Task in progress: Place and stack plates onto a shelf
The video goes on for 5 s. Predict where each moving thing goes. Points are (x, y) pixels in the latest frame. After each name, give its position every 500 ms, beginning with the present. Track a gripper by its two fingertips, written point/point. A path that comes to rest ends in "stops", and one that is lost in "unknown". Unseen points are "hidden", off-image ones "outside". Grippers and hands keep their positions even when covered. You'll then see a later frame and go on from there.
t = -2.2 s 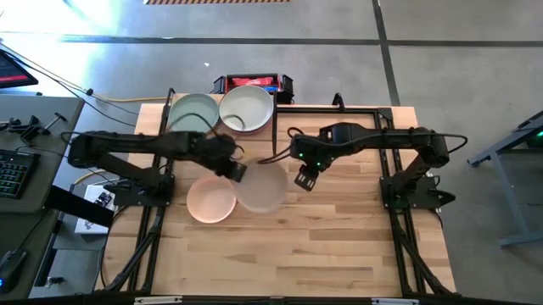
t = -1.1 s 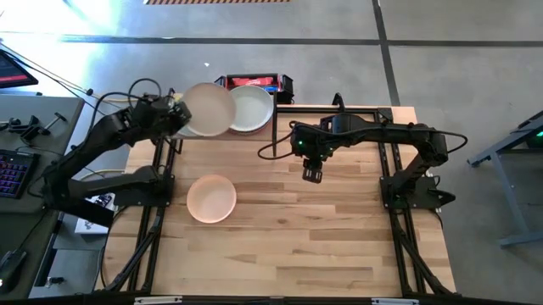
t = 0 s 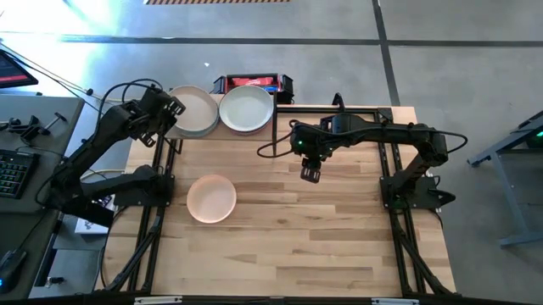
robot's left gripper: (173, 122)/(174, 122) (177, 123)/(178, 122) (184, 133)/(189, 129) (185, 138)/(190, 134) (188, 139)/(193, 136) (190, 143)/(194, 141) (186, 168)/(191, 168) (194, 179)/(199, 180) (197, 179)/(201, 181) stops

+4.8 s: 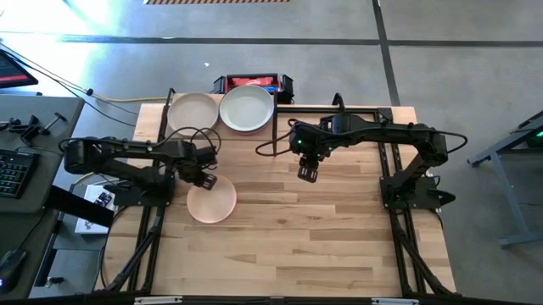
pink plate: (211, 198) (216, 197) (219, 195) (221, 191) (215, 172) (204, 143) (191, 114) (194, 107) stops
robot's left gripper: (196, 182)/(200, 184) (197, 183)/(200, 185) (200, 188)/(200, 188) (204, 185)/(204, 185) (194, 172)/(194, 172) (178, 148)/(178, 148) (167, 129)/(167, 129) (172, 122)/(172, 122) (170, 121)/(170, 121) (174, 123)/(177, 121) (177, 132)/(182, 130)

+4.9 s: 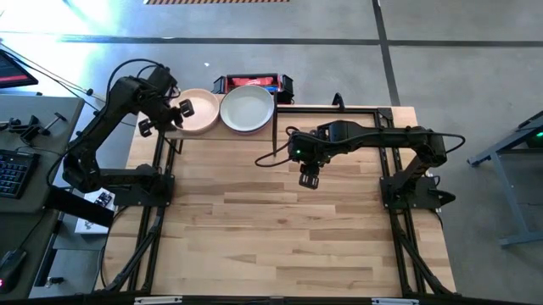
robot's left gripper: (177, 129)/(182, 127) (176, 129)/(181, 127) (179, 132)/(184, 131) (177, 134)/(181, 134) (182, 125)/(186, 125) (187, 129)/(190, 131) (208, 138)/(209, 142) (216, 145)/(216, 148) (218, 152)/(219, 156) stops
robot's right gripper: (303, 170)/(304, 163) (303, 170)/(304, 163) (303, 170)/(304, 163) (303, 170)/(304, 163) (293, 165)/(294, 157) (301, 152)/(304, 146) (315, 149)/(318, 144) (333, 148)/(336, 143) (336, 157)/(338, 152) (335, 163)/(338, 158) (335, 164)/(338, 159)

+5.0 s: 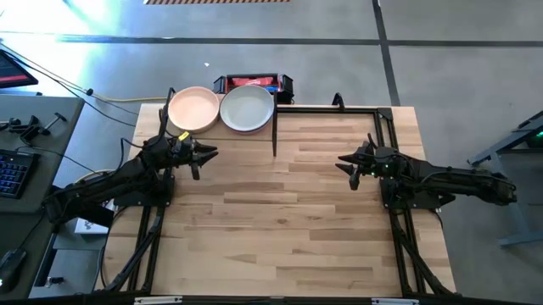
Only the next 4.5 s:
robot's left gripper: (218, 149)/(219, 153) (218, 150)/(219, 154) (214, 159)/(214, 163) (208, 171)/(207, 175) stops
robot's right gripper: (335, 164)/(338, 159) (335, 164)/(338, 159) (339, 159)/(341, 153) (345, 154)/(347, 148) (341, 157)/(342, 152) stops

